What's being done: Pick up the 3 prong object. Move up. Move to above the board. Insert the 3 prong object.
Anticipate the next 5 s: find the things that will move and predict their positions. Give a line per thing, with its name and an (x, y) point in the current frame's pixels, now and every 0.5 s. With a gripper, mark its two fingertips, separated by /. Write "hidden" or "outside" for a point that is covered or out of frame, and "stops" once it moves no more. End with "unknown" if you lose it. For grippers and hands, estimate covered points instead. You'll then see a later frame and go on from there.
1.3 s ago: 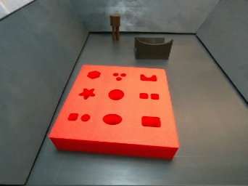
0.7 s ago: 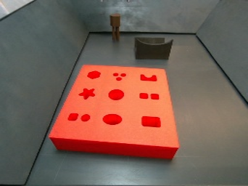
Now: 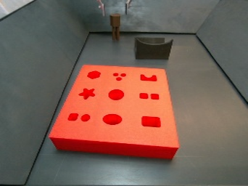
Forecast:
brown three-prong object: (115, 26) (115, 26) (115, 26) (117, 22) (118, 15) (119, 7) (121, 1) hidden hidden hidden hidden
gripper: (126, 15)/(106, 16) (120, 25)/(112, 26) (120, 25)/(111, 26) (122, 24)/(113, 25) (123, 15)/(114, 16) (125, 6)/(115, 7) outside outside outside outside outside

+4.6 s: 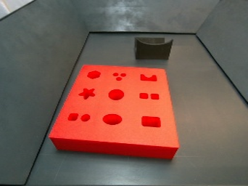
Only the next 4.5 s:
brown three-prong object: hidden hidden (119, 0) (129, 1) (130, 17) (128, 32) (126, 42) (124, 52) (120, 56) (122, 56)
gripper: outside outside outside outside (143, 14)/(125, 11) (137, 41)/(121, 38) (133, 54)/(119, 50) (133, 57)/(119, 53) (128, 60)/(115, 55) (132, 59)/(118, 54)

